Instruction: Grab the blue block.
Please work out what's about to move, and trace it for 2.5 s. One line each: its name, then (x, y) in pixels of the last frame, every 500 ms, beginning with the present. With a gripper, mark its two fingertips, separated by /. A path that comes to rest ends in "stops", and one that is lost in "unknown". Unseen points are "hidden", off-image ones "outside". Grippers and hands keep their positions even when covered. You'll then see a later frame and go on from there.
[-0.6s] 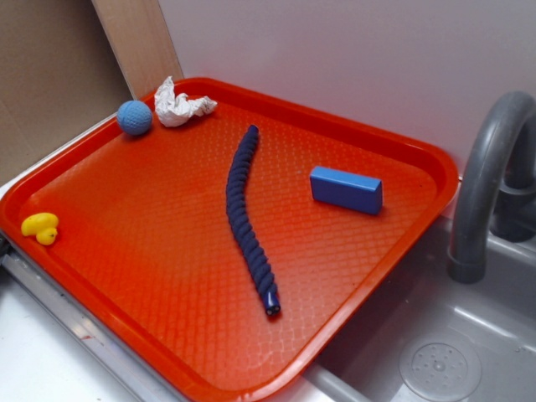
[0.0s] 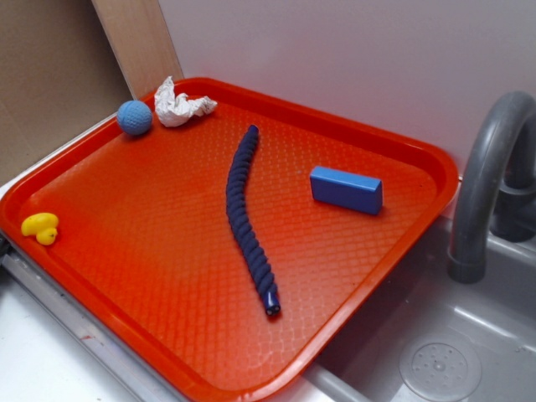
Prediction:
black robot gripper: outside outside (191, 140)/(220, 95) (225, 164)/(256, 119) (281, 203)/(316, 157) (309, 228)/(342, 182)

